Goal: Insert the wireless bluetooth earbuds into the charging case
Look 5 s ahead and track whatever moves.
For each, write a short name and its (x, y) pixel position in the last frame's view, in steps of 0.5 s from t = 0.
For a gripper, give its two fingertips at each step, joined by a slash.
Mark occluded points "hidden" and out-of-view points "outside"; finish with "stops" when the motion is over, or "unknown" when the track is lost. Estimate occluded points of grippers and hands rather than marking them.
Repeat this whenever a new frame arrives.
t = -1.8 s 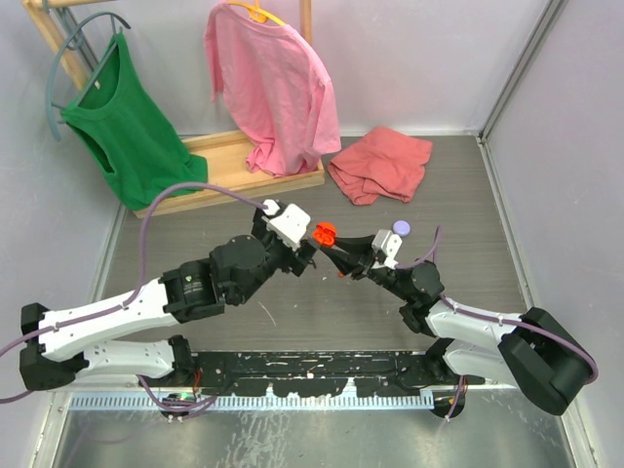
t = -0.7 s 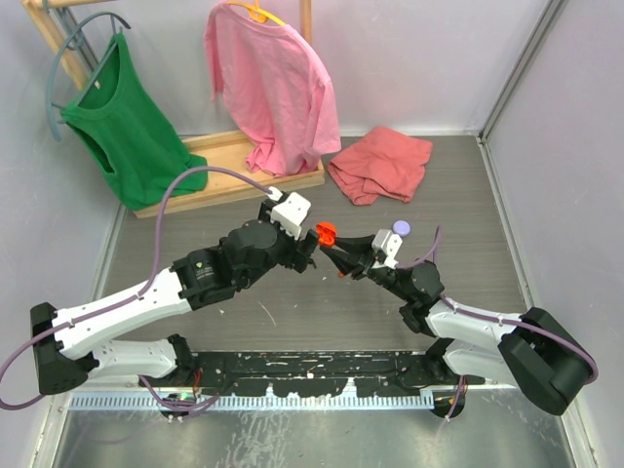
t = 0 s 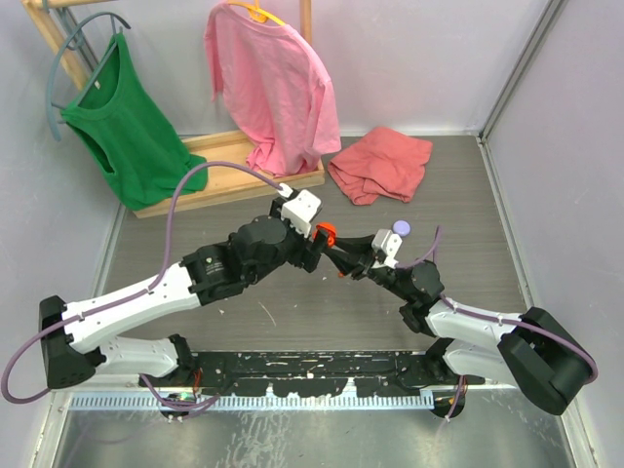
orange charging case: (325, 234) (324, 235) (319, 238) (314, 240) (313, 240) (312, 240) (311, 240) (311, 240) (306, 243) (301, 247) (296, 253)
robot's left gripper: (301, 223)/(327, 242) (293, 220)/(319, 237) (280, 232)/(300, 247) (297, 233)/(307, 250) (301, 237)/(307, 250) (306, 238)/(309, 248) (307, 239)/(310, 251) (307, 243)/(309, 250) (304, 247)/(306, 253) (297, 253)/(298, 259) (291, 253)/(293, 260)
robot's right gripper: (321, 246)/(326, 238) (321, 246)/(326, 238) (316, 250)/(320, 242) (312, 253)/(315, 244) (311, 252)/(313, 244) (309, 254)/(310, 245) (309, 253)/(310, 245) (309, 252)/(310, 244) (307, 258)/(308, 249) (306, 264)/(307, 251) (308, 264)/(311, 250)

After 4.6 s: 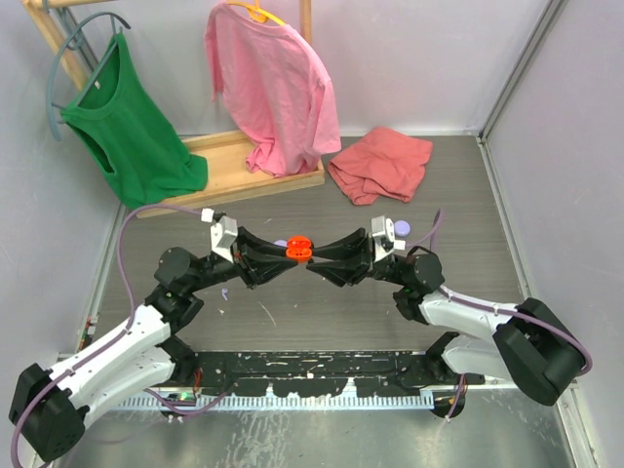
orange charging case: (299, 249) (294, 256) (288, 259) (287, 260) (287, 260) (287, 260) (286, 261) (286, 261) (285, 261) stops
robot's left gripper: (294, 252)/(296, 258) (288, 258)/(290, 264) (282, 262)/(285, 268) (280, 264)/(284, 270) (280, 264)/(284, 270) (280, 264)/(284, 270) (280, 265)/(284, 271) (280, 265)/(284, 271) (280, 265)/(284, 271) (279, 265)/(282, 271) (275, 261)/(279, 267)
robot's right gripper: (307, 264)/(308, 251) (311, 258)/(317, 245) (333, 264)/(345, 257) (329, 264)/(343, 255) (330, 271)/(346, 262) (333, 285)/(347, 278) (337, 278)/(347, 272) (335, 280)/(342, 276) (336, 281)/(341, 277) (330, 269)/(335, 266) (314, 243)/(319, 239)

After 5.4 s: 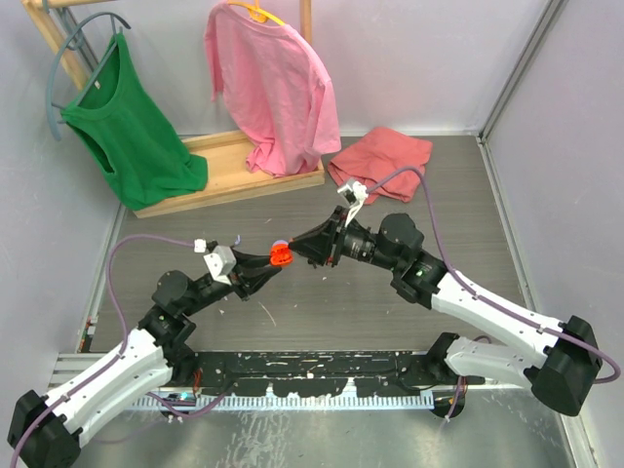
robot's right gripper: (289, 245)/(292, 241) (276, 253)/(278, 249) (275, 252)/(277, 248) (273, 252)/(275, 249) (277, 250)/(280, 247) (283, 250)/(287, 247) (285, 249)/(289, 248) (286, 250)/(290, 249) (286, 249)/(293, 248) (291, 249)/(300, 245) (288, 253)/(297, 248)

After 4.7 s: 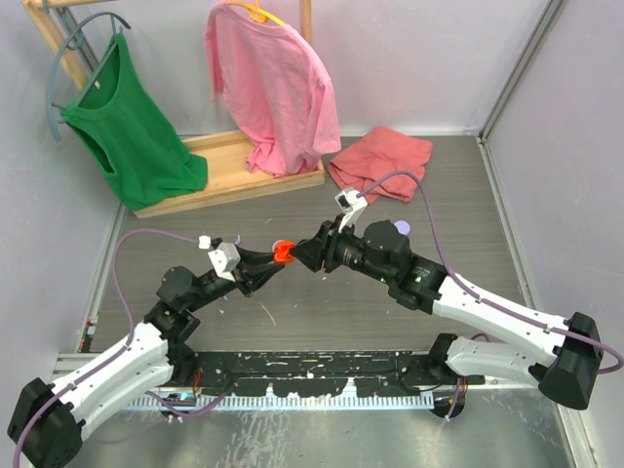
orange charging case: (284, 252) (286, 253) (286, 253) (286, 253) (288, 255) (292, 262) (291, 260) (292, 263) (297, 265) stops
robot's left gripper: (279, 255)/(283, 261) (281, 256)/(284, 262) (281, 255)/(285, 262) (282, 256)/(285, 262) (283, 257)/(286, 263) (287, 264)/(289, 270) (287, 262)/(289, 268) (288, 261)/(291, 267) (291, 265)/(294, 270) (297, 267)/(298, 272) (293, 261)/(299, 275)
robot's right gripper: (291, 250)/(300, 245) (287, 256)/(296, 251) (284, 265)/(291, 258) (277, 268)/(284, 261) (282, 259)/(294, 248) (289, 257)/(300, 243) (286, 269)/(291, 256) (293, 267)/(297, 252) (303, 276)/(307, 258) (301, 277)/(302, 265) (303, 276)/(303, 269)

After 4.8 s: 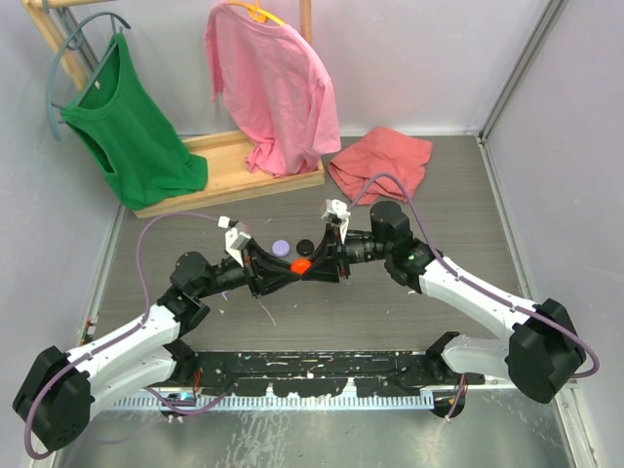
orange charging case: (301, 267) (328, 254) (367, 238) hidden (389, 237) (389, 237) (389, 237) (389, 237) hidden hidden hidden
lavender charging case: (281, 248) (281, 248) (281, 248) (281, 248) (281, 248) hidden hidden hidden hidden (315, 273) hidden
robot's left gripper: (297, 268)/(299, 273) (274, 252)/(292, 269) (236, 247)/(266, 251) (230, 257)/(263, 257) (235, 254)/(269, 254) (250, 246)/(283, 250) (266, 245)/(291, 254) (277, 248)/(289, 254) (283, 260)/(293, 269) (306, 264)/(312, 279) (314, 268)/(317, 286)
robot's right gripper: (302, 277)/(302, 270) (315, 256)/(318, 251) (364, 242)/(370, 242) (382, 241)/(389, 244) (377, 229)/(403, 240) (380, 228)/(407, 236) (369, 231)/(397, 235) (368, 232)/(396, 234) (358, 235)/(383, 235) (334, 255)/(350, 250) (320, 265)/(328, 257)

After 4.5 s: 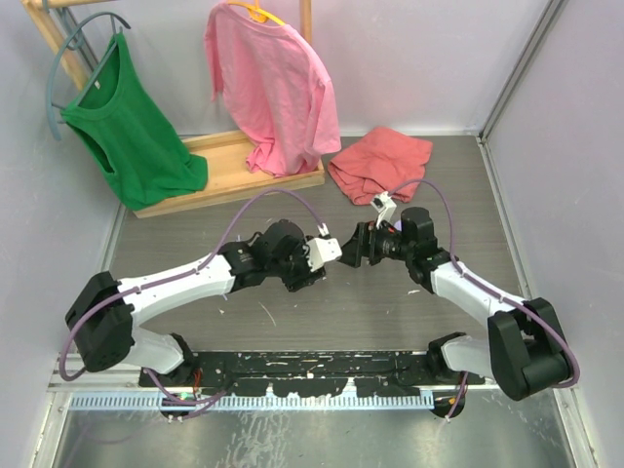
lavender charging case: hidden hidden hidden hidden hidden (314, 256) (314, 252) (315, 251) (310, 258) (298, 264) (293, 274)
robot's left gripper: (307, 265)/(312, 281) (314, 268)/(317, 286) (311, 269)/(313, 287) (311, 269)/(313, 287) (294, 257)/(305, 284) (289, 253)/(306, 270) (301, 245)/(313, 254) (309, 244)/(312, 249) (309, 252)/(311, 255) (292, 257)/(295, 262) (289, 267)/(292, 273)
robot's right gripper: (332, 256)/(348, 251) (319, 266)/(326, 258) (315, 276)/(319, 269) (315, 278)/(317, 275) (314, 264)/(317, 259) (315, 258)/(317, 252) (315, 255)/(316, 248) (316, 254)/(317, 247) (315, 260)/(315, 252) (316, 280)/(315, 257) (308, 283)/(304, 258)

